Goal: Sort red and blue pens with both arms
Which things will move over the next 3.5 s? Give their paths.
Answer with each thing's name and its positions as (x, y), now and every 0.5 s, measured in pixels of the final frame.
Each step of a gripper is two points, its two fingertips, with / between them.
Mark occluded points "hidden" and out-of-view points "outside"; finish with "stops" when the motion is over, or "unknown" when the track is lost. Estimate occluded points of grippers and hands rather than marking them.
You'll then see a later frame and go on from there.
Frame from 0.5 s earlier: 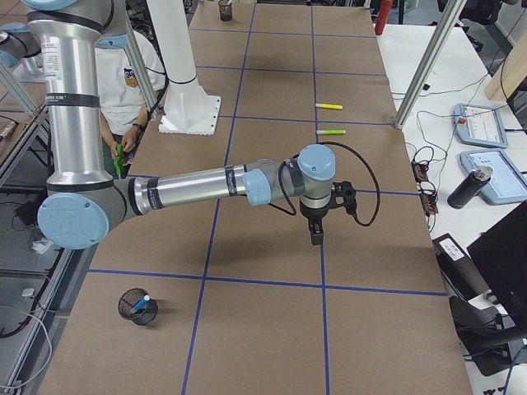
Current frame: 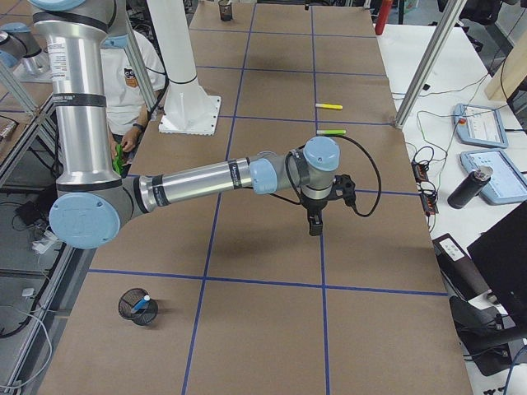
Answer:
robot's right gripper: (307, 208)/(312, 233) (303, 211)/(307, 236) stops

